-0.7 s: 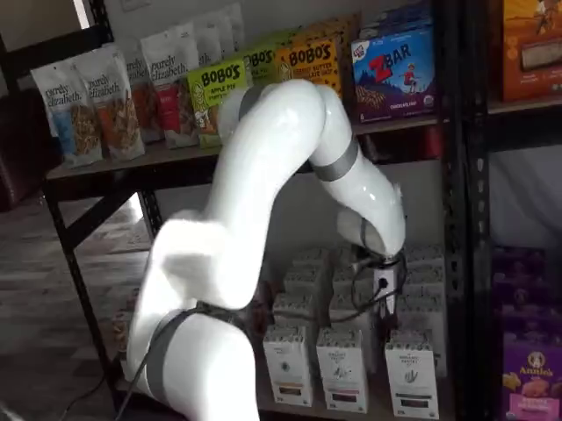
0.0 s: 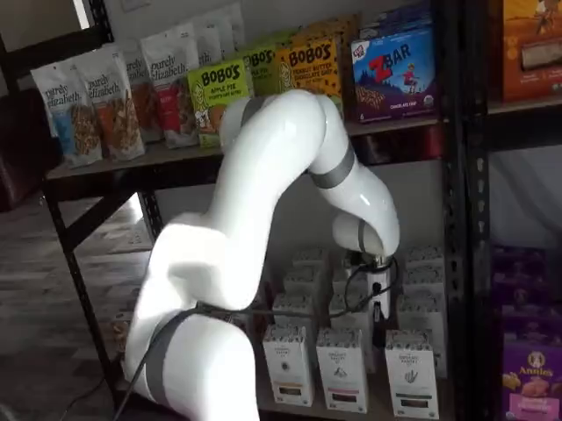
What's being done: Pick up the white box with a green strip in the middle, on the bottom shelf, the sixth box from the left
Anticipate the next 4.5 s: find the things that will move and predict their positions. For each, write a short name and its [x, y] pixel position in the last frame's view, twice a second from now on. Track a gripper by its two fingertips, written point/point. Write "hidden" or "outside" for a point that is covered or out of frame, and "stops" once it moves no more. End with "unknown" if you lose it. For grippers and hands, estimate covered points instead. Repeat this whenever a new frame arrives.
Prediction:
white box with green strip: [412, 375] [412, 375] [412, 375] [412, 375] [412, 375] [412, 375] [412, 375] [410, 376] [394, 379] [377, 378]
gripper: [381, 343]/[383, 316] [387, 344]/[388, 318] [394, 350]/[396, 323] [402, 356]/[403, 330] [403, 361]/[404, 336] [403, 360]/[404, 340] [404, 359]/[404, 344] [403, 360]/[404, 345] [384, 360]/[386, 344] [363, 358]/[365, 341]

